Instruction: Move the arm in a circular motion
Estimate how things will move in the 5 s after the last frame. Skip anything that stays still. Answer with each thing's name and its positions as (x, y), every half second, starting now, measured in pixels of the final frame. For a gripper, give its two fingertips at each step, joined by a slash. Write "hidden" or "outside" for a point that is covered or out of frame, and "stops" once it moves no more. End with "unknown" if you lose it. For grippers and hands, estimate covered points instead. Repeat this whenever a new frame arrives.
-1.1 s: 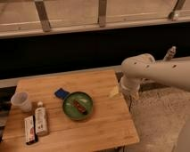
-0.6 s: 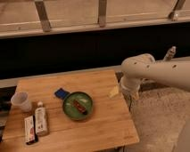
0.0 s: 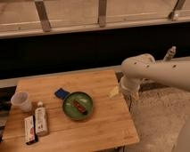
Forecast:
robot's right gripper: (112, 99)/(134, 98) (112, 99)/(134, 98) (112, 99)/(134, 98) (108, 92)/(129, 89) (94, 85)/(114, 79) (75, 84)/(93, 76) (65, 95)/(85, 86) (81, 104)/(103, 96) (103, 102)/(126, 97) (108, 93)/(129, 86) (89, 89)/(109, 80)

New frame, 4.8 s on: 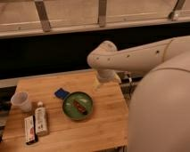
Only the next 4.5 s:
robot's right gripper: (99, 90)/(118, 82) (77, 91)/(96, 80) (69, 101)/(90, 90) (87, 108)/(109, 98) (109, 102)/(132, 96) (111, 91)/(132, 84) (93, 85)/(112, 78) (71, 88)/(90, 79) (63, 106)/(84, 95) (85, 110)/(107, 102)

